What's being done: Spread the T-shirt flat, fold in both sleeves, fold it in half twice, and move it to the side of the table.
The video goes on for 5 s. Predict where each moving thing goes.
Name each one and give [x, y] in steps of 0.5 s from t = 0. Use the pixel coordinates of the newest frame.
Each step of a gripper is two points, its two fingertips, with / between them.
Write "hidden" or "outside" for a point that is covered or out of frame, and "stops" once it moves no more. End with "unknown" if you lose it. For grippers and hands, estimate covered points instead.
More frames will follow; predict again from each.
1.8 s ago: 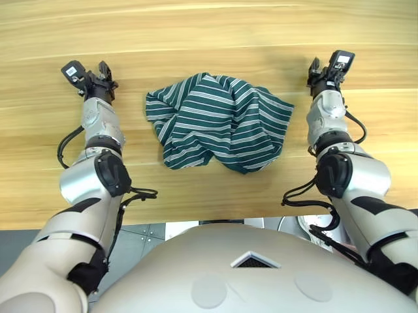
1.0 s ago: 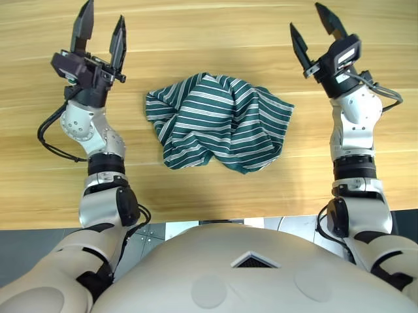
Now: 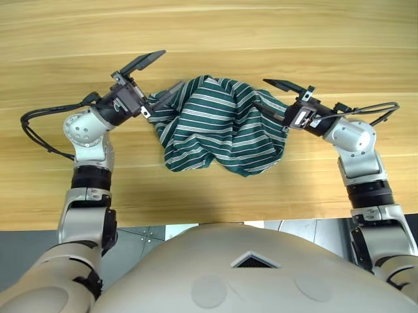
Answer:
green striped T-shirt: [219, 123] [219, 123] [219, 123] [226, 116] [233, 110] [240, 103] [240, 103] [240, 103] [240, 103] [240, 103] [234, 88]
left gripper: [165, 51]/[183, 82] [164, 98]/[174, 119] [179, 117]/[176, 131] [175, 101]/[174, 120] [172, 85]/[172, 108] [168, 68]/[169, 97] [180, 108]/[176, 143] [182, 116]/[176, 149] [181, 121]/[177, 141] [182, 130]/[180, 137] [167, 91]/[166, 96]
right gripper: [263, 80]/[253, 102] [261, 100]/[257, 115] [259, 98]/[255, 114] [286, 79]/[277, 98] [313, 60]/[298, 81] [340, 41]/[320, 65] [313, 119]/[307, 138] [315, 130]/[311, 147] [308, 133]/[307, 147] [303, 138]/[304, 144] [313, 107]/[314, 112]

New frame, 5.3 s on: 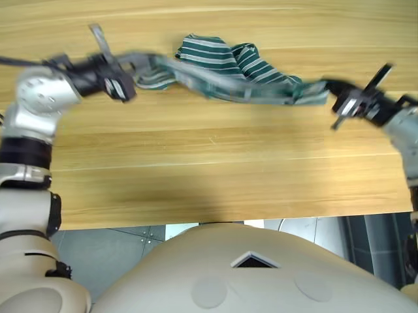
green striped T-shirt: [230, 76] [225, 139] [222, 151] hidden hidden [222, 103] [220, 114] [219, 120] [219, 119] [214, 117] [213, 114]
left gripper: [154, 57]/[154, 63] [90, 122]/[85, 130] [78, 105]/[74, 113] outside outside [152, 146]/[151, 151] [153, 157]/[153, 168] [152, 151]/[152, 163] [147, 119]/[146, 127] [138, 118]/[138, 122] [136, 112]/[136, 115]
right gripper: [321, 81]/[323, 85] [389, 115]/[391, 123] outside outside outside [299, 147]/[301, 152] [295, 167]/[295, 177] [293, 141]/[293, 151] [295, 45]/[294, 50] [261, 40]/[260, 43] [255, 36]/[254, 39]

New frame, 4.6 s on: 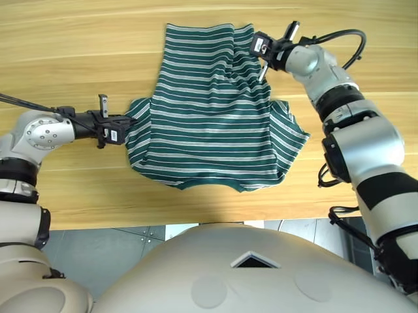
green striped T-shirt: [212, 116] [214, 114] [215, 112] [216, 110] [216, 110] [216, 110] [216, 110] [216, 110] [217, 110] [219, 109] [221, 108]
left gripper: [137, 119]/[136, 123] [136, 110]/[136, 113] [136, 101]/[135, 104] [135, 92]/[135, 95] [130, 110]/[131, 120] [125, 127]/[127, 145] [126, 129]/[127, 140] [127, 131]/[127, 135] [132, 118]/[131, 121] [149, 116]/[148, 120] [169, 119]/[168, 123]
right gripper: [252, 43]/[251, 46] [256, 34]/[255, 37] [260, 24]/[259, 27] [265, 15]/[263, 18] [264, 12]/[262, 15] [263, 10]/[262, 12] [259, 13]/[258, 15] [256, 16]/[254, 18] [254, 18]/[252, 21] [252, 19]/[251, 22] [250, 19]/[249, 23]

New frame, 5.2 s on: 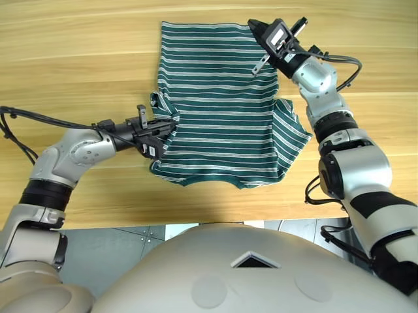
left gripper: [177, 121]/[176, 125] [184, 119]/[183, 128] [190, 118]/[190, 132] [197, 116]/[197, 135] [196, 99]/[198, 133] [195, 95]/[199, 132] [195, 95]/[199, 132] stops
right gripper: [250, 20]/[248, 23] [270, 21]/[264, 31] [291, 22]/[280, 39] [312, 23]/[296, 47] [312, 126]/[307, 144] [311, 131]/[308, 146] [304, 133]/[304, 139] [300, 126]/[301, 130] [278, 120]/[278, 125] [250, 122]/[251, 127] [241, 122]/[241, 127]

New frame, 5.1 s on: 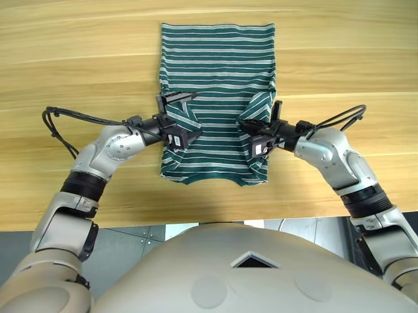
green striped T-shirt: [217, 103] [217, 103] [217, 103] [217, 103] [217, 104] [216, 106] [216, 108] [222, 125] [227, 138] [226, 112] [225, 93]
left gripper: [199, 95]/[202, 132] [182, 70]/[198, 118] [152, 131]/[157, 169] [161, 141]/[162, 179] [167, 151]/[167, 180] [170, 164]/[169, 183] [173, 177]/[171, 185] [171, 182]/[169, 188] [183, 185]/[180, 192] [176, 85]/[176, 93] [180, 41]/[180, 46]
right gripper: [239, 122]/[240, 127] [234, 93]/[229, 118] [282, 146]/[281, 171] [267, 157]/[268, 182] [261, 161]/[263, 181] [262, 167]/[263, 180] [263, 172]/[264, 179] [279, 188]/[281, 194] [283, 186]/[285, 193] [274, 102]/[276, 108] [272, 58]/[273, 63]

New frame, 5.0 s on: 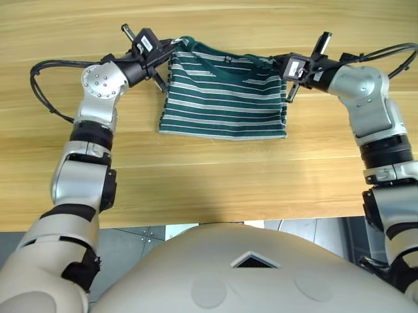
green striped T-shirt: [225, 93] [224, 95] [224, 92] [227, 95] [222, 155] [217, 129] [222, 118] [223, 113] stops
left gripper: [180, 41]/[180, 46] [185, 53]/[185, 57] [136, 14]/[155, 10] [98, 0]/[116, 0] [90, 0]/[108, 0] [95, 0]/[112, 0] [119, 3]/[135, 13] [141, 38]/[153, 55] [161, 94]/[167, 117] [179, 141]/[179, 166] [183, 151]/[182, 163]
right gripper: [272, 58]/[273, 63] [266, 67]/[266, 72] [307, 7]/[287, 16] [279, 85]/[270, 125] [206, 121]/[208, 168] [204, 48]/[199, 90] [238, 14]/[204, 41] [253, 32]/[219, 58] [256, 86]/[241, 119] [257, 133]/[259, 168] [253, 153]/[256, 169]

